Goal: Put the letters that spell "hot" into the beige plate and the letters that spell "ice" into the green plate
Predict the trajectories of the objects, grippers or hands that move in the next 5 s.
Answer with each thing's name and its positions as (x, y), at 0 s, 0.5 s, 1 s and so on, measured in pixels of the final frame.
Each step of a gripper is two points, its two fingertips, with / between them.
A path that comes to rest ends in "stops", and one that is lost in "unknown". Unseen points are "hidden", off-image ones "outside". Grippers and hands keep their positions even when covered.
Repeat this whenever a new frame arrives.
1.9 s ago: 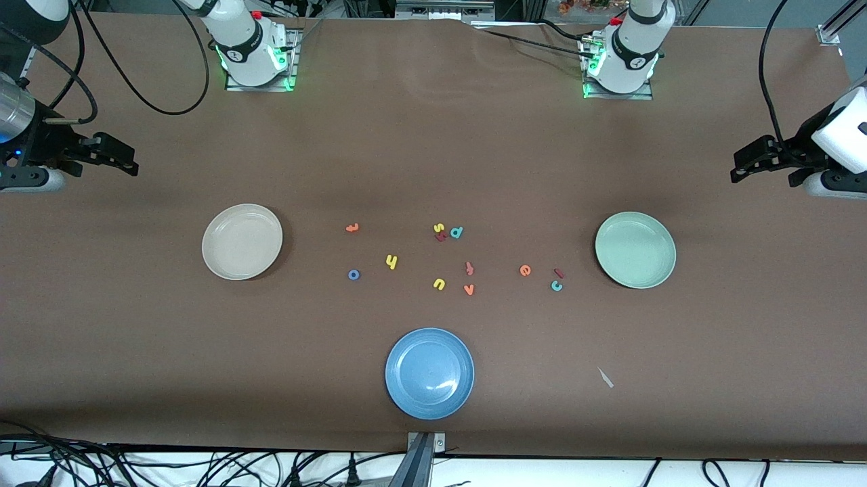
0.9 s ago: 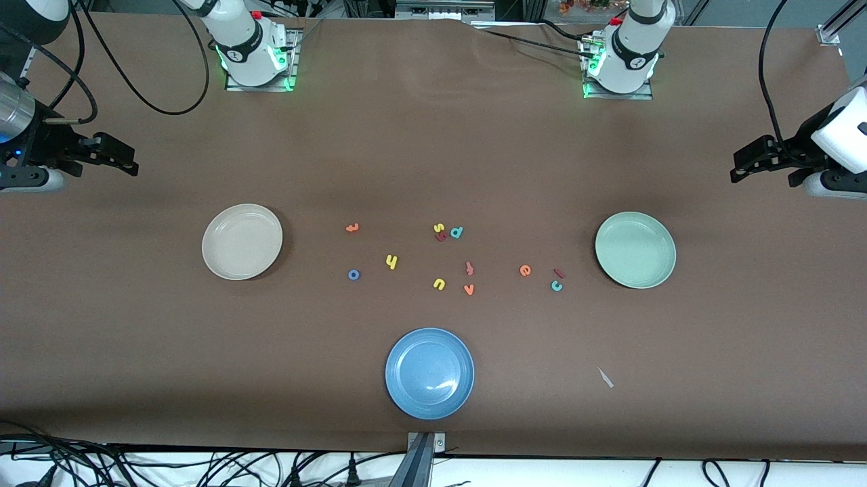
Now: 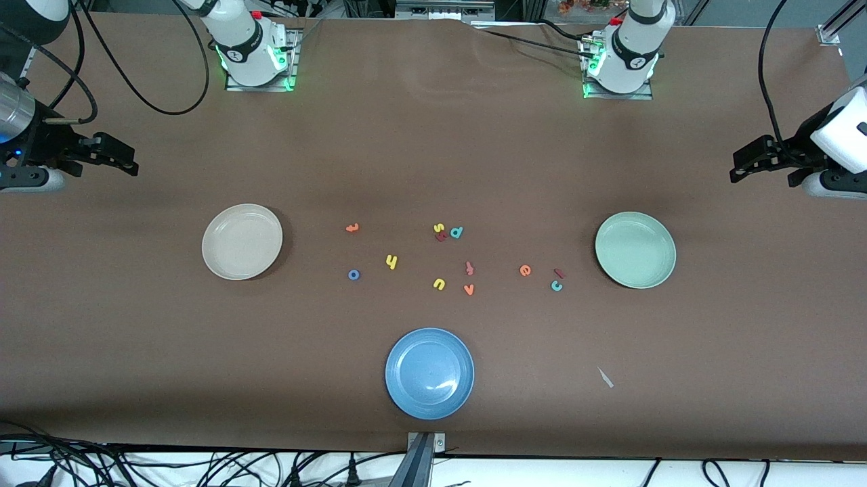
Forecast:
robot's left gripper: (733, 177)/(786, 181) (731, 177)/(785, 181) (731, 177)/(784, 181) (726, 176)/(779, 181) (693, 196)/(742, 202) (614, 270)/(655, 280) (598, 284)/(637, 294) (554, 273)/(588, 288) (546, 264)/(574, 280) (546, 263)/(567, 276) (553, 270)/(562, 276)
robot's right gripper: (83, 172)/(134, 171) (89, 175)/(139, 173) (91, 176)/(142, 175) (103, 182)/(153, 181) (145, 197)/(191, 192) (196, 215)/(239, 213) (264, 236)/(303, 240) (319, 257)/(355, 264) (328, 274)/(363, 280) (330, 274)/(362, 279) (338, 273)/(367, 278)

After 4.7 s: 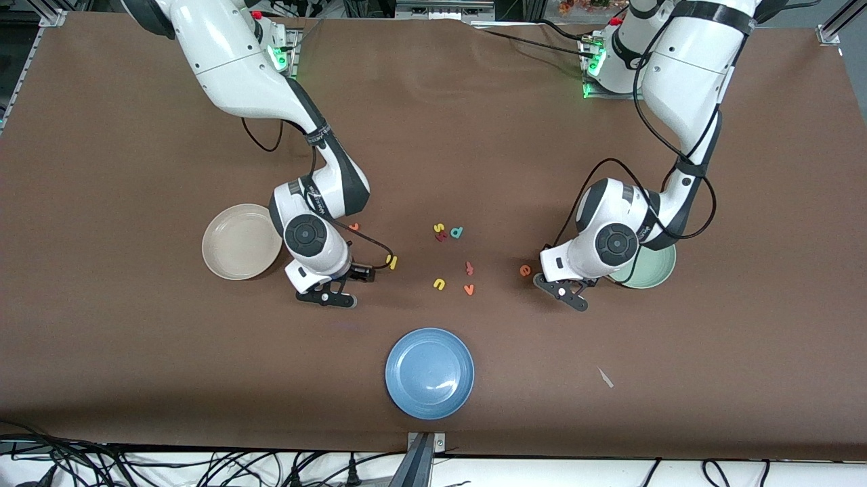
robot's left gripper: (547, 264)/(567, 277) (553, 270)/(562, 276) (618, 259)/(628, 265) (637, 249)/(650, 256) (631, 258)/(667, 272) (574, 280)/(613, 287) (548, 287)/(581, 296) (541, 281)/(571, 291) (549, 283)/(564, 289) (581, 283)/(590, 287) (642, 250)/(652, 254)
robot's right gripper: (332, 274)/(363, 279) (339, 273)/(366, 278) (343, 276)/(362, 279) (347, 277)/(357, 279) (346, 276)/(356, 277) (294, 277)/(305, 278) (243, 254)/(254, 253) (239, 245)/(263, 245) (298, 249)/(335, 254) (347, 258)/(382, 268) (367, 261)/(401, 270)

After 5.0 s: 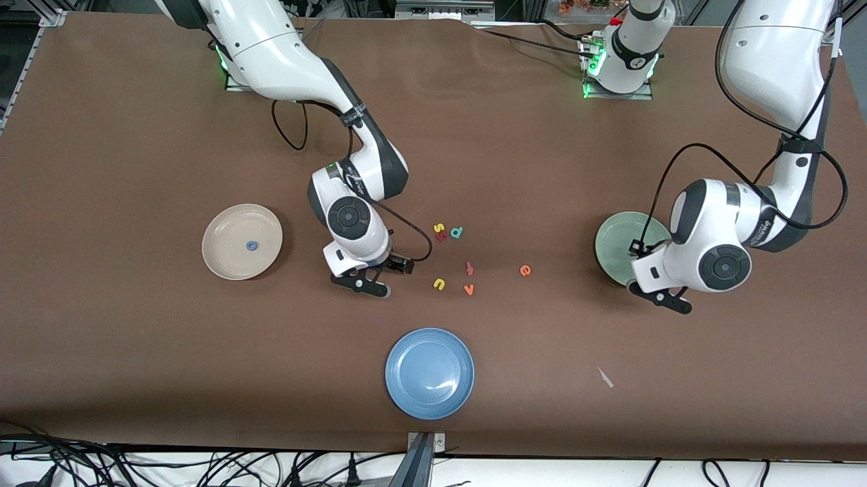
orange letter e: (524, 271) (524, 271) (524, 271) (524, 271) hidden hidden hidden hidden hidden hidden (612, 252)
robot's left gripper: (643, 253)/(652, 256) (629, 235)/(648, 241) (581, 237)/(619, 239) (518, 264)/(552, 252) (513, 284)/(545, 268) (511, 272)/(527, 266) (520, 268)/(529, 264) (581, 257)/(591, 254) (617, 243)/(628, 242) (610, 250)/(646, 245) (630, 263)/(671, 254)
robot's right gripper: (367, 260)/(400, 270) (370, 260)/(401, 269) (378, 260)/(402, 267) (385, 261)/(402, 266) (388, 262)/(398, 265) (376, 265)/(386, 268) (299, 261)/(309, 263) (249, 249)/(259, 250) (238, 242)/(261, 244) (223, 232)/(256, 241) (280, 226)/(303, 252)

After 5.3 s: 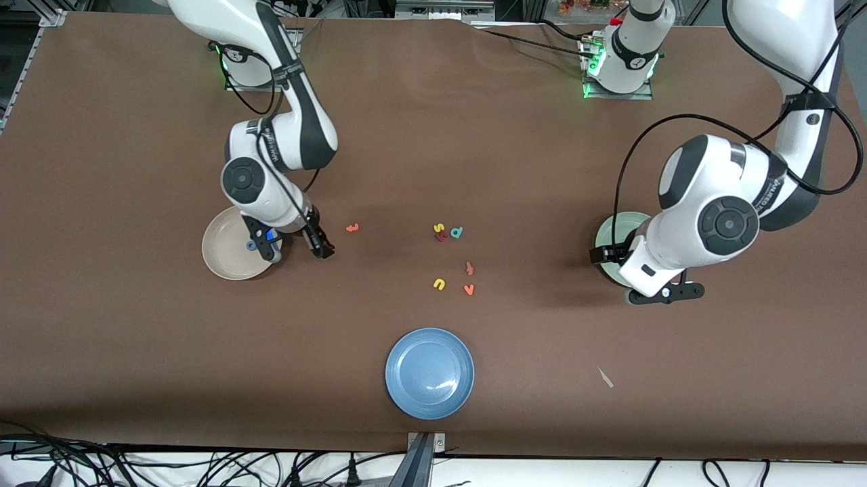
orange letter t: (352, 227) (352, 227) (352, 227) hidden hidden hidden hidden hidden (237, 234) stops
robot's left gripper: (600, 257)/(642, 252) (616, 270)/(660, 264) (647, 260)/(696, 255) (692, 222)/(748, 217) (730, 172)/(788, 173) (700, 171)/(757, 175) (708, 169)/(767, 172) (699, 182)/(755, 185) (696, 188)/(751, 189) (690, 195)/(744, 196) (690, 196)/(743, 196)
robot's right gripper: (311, 218)/(328, 248) (339, 216)/(351, 246) (346, 217)/(356, 245) (349, 221)/(357, 242) (353, 229)/(355, 235) (351, 228)/(354, 234) (297, 223)/(302, 226) (227, 221)/(234, 223) (211, 217)/(243, 224) (199, 217)/(238, 224) (123, 201)/(168, 206)

